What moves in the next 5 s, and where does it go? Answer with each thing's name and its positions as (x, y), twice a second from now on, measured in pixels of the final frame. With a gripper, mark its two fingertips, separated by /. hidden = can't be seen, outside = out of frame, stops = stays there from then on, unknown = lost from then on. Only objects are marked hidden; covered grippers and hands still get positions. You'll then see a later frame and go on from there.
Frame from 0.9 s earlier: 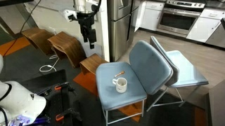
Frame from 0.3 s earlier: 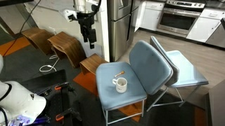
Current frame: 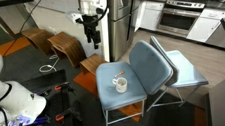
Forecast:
gripper: (97, 48)/(90, 43) (109, 57)/(102, 51) (117, 65)/(111, 59) (122, 69)/(116, 64) (123, 71)/(118, 66) (123, 73)/(119, 69) (122, 74)/(119, 70) (121, 74)/(119, 71) (121, 72)/(121, 72) (122, 73)/(120, 71) (122, 74)/(118, 70)

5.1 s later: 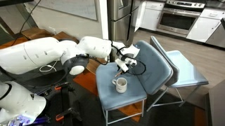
orange marker: (120, 74) (119, 73) (126, 70) (130, 71) (129, 72) (124, 73) (119, 76) (118, 78) (119, 79) (120, 82) (120, 83)
gripper: (122, 74)/(118, 71) (119, 73)/(119, 72) (127, 70)/(126, 70) (132, 70)/(131, 70) (131, 70)/(130, 70) (127, 72)/(126, 71) (118, 73)/(117, 72) (122, 75)/(120, 74) (123, 74)/(122, 73) (122, 77)/(121, 76) (126, 79)/(120, 77)

